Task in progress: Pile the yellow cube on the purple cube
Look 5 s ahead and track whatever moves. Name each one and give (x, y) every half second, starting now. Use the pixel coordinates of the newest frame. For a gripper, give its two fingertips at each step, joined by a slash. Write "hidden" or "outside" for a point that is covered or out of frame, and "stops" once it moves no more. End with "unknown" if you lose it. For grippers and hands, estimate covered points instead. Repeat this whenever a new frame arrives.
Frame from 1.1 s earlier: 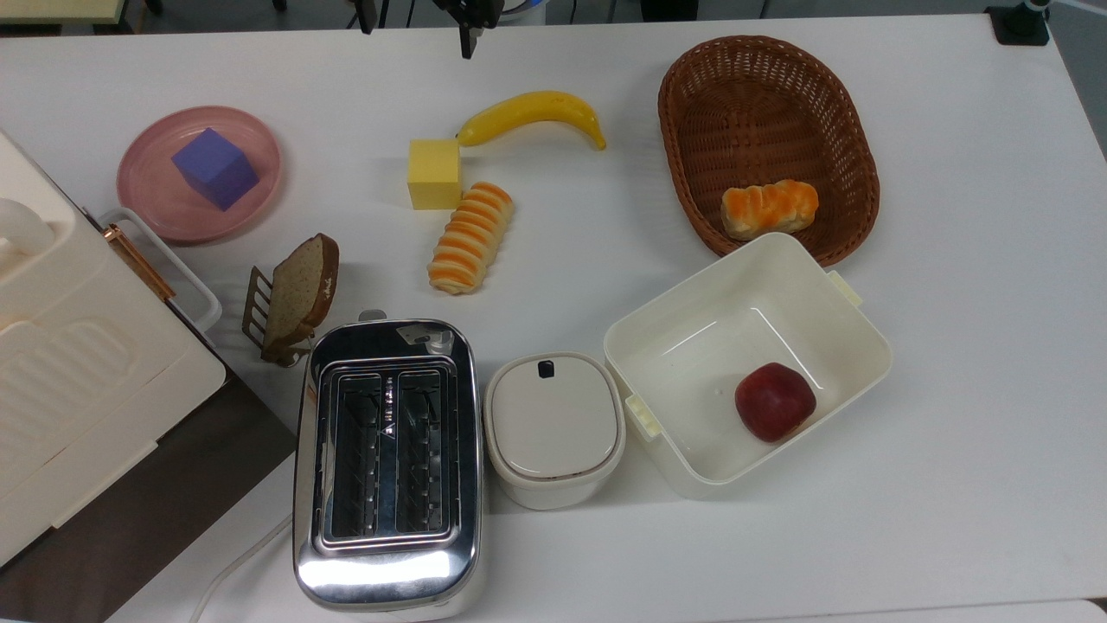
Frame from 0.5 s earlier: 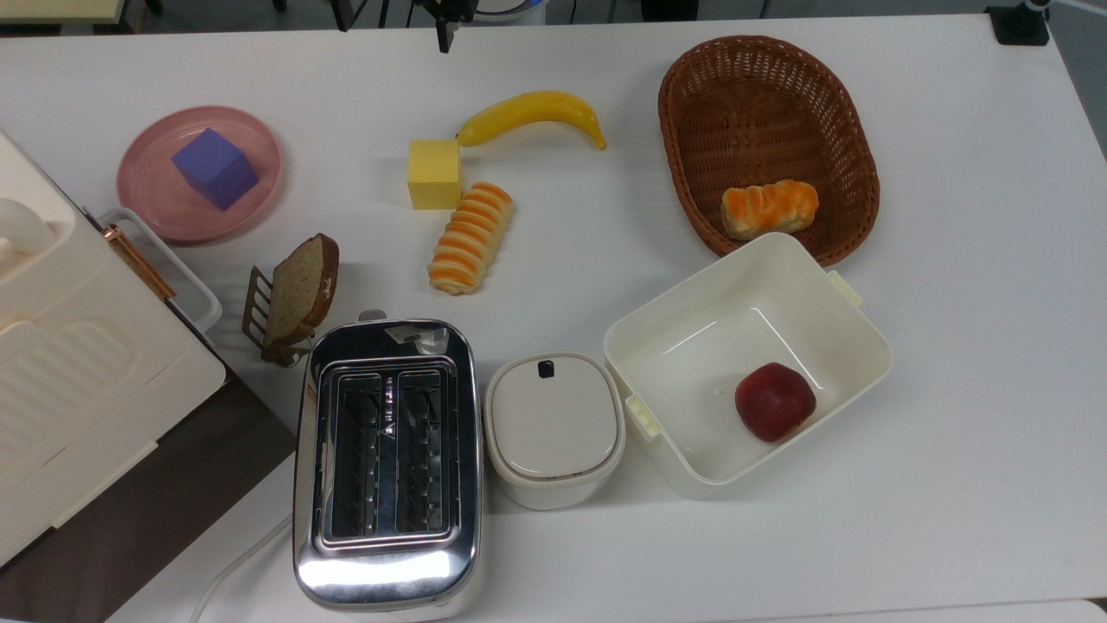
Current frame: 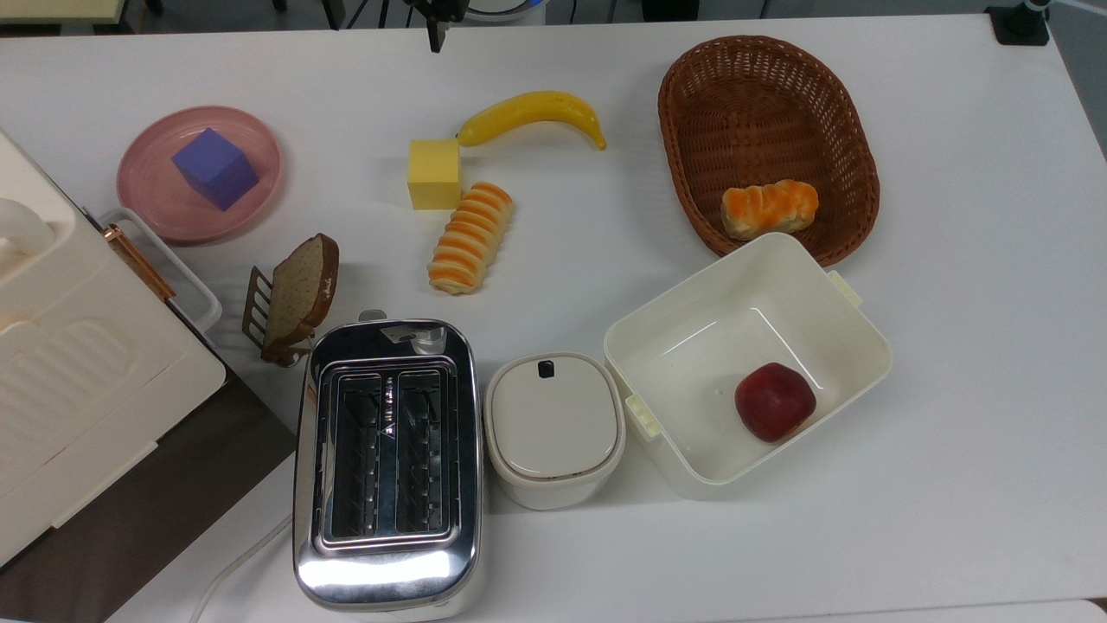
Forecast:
yellow cube: (434, 175) (434, 175) (434, 175) (434, 175) (434, 175) (434, 175) (432, 175) (423, 175) (411, 178) (312, 119) (224, 95)
black gripper: (336, 28)/(436, 50) (336, 28)/(436, 50) (352, 49)/(449, 69) (383, 81)/(472, 98) (397, 93)/(478, 110) (397, 122)/(473, 141) (386, 138)/(461, 157) (382, 151)/(449, 168) (384, 155)/(436, 171) (293, 91)/(339, 115) (210, 63)/(250, 93)

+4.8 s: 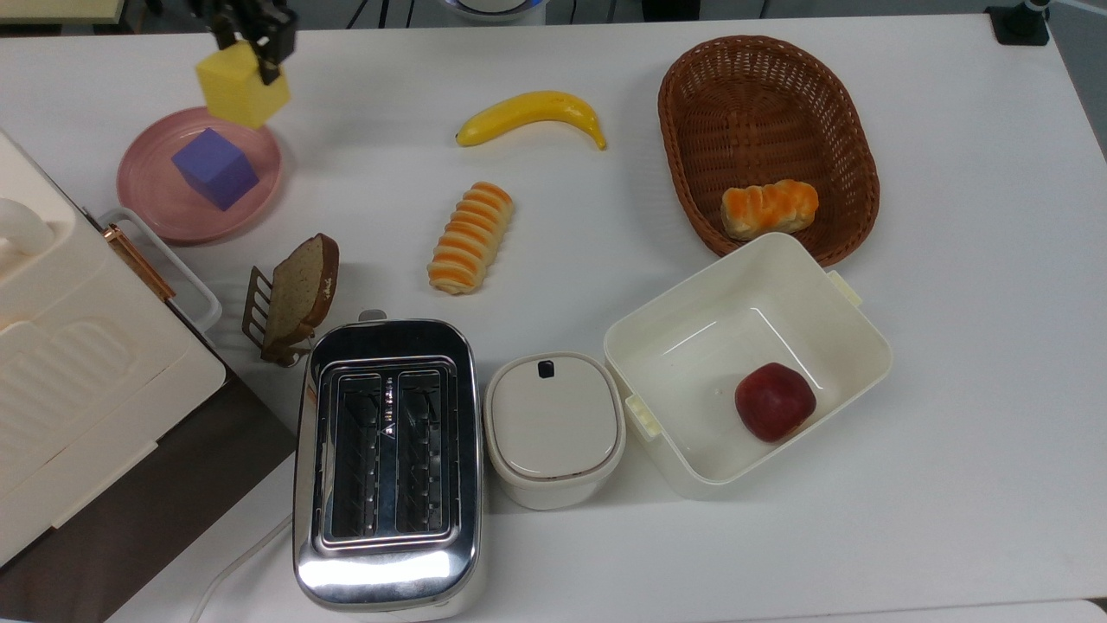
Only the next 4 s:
yellow cube: (242, 85) (190, 113) (186, 125) (197, 137) stops
black gripper: (227, 54)/(268, 83) (178, 81)/(214, 112) (172, 93)/(207, 124) (183, 106)/(218, 137) (183, 109)/(218, 140) (187, 110)/(226, 144) (183, 110)/(226, 148) (191, 76)/(257, 131) (382, 47)/(486, 78)

